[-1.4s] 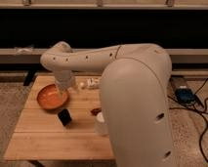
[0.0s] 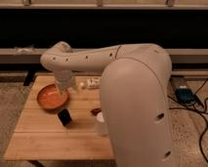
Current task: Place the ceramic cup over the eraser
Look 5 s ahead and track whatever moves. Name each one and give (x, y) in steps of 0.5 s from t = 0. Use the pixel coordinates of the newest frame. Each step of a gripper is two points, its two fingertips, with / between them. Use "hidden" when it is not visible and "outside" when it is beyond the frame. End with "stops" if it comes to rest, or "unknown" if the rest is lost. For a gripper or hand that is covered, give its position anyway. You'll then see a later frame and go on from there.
robot's right gripper: (60, 100)/(78, 92) (60, 100)/(78, 92) (60, 99)/(78, 92) (71, 102)/(90, 95) (85, 108)/(104, 104) (90, 116)/(110, 115) (90, 121)/(109, 120) (92, 121)/(111, 121) (94, 120)/(113, 120) (93, 119)/(112, 119) (92, 119)/(110, 118)

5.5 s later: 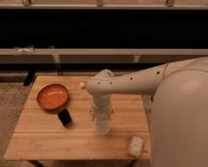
white ceramic cup: (103, 124) (102, 124) (99, 122) (96, 120) (89, 115) (77, 102) (67, 99) (62, 103) (61, 106) (64, 109) (67, 112)
robot's right gripper: (92, 120)/(110, 119) (98, 120)/(104, 120) (98, 118)/(102, 118) (93, 115)/(97, 115) (87, 111)/(91, 110) (74, 100)/(78, 98) (63, 95)/(66, 93) (57, 99)/(61, 97) (56, 103)/(59, 101) (59, 106)/(63, 104) (57, 112)/(71, 103)

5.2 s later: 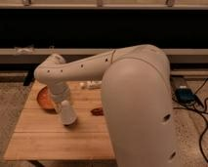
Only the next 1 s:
white ceramic cup: (68, 113) (67, 117) (64, 119)

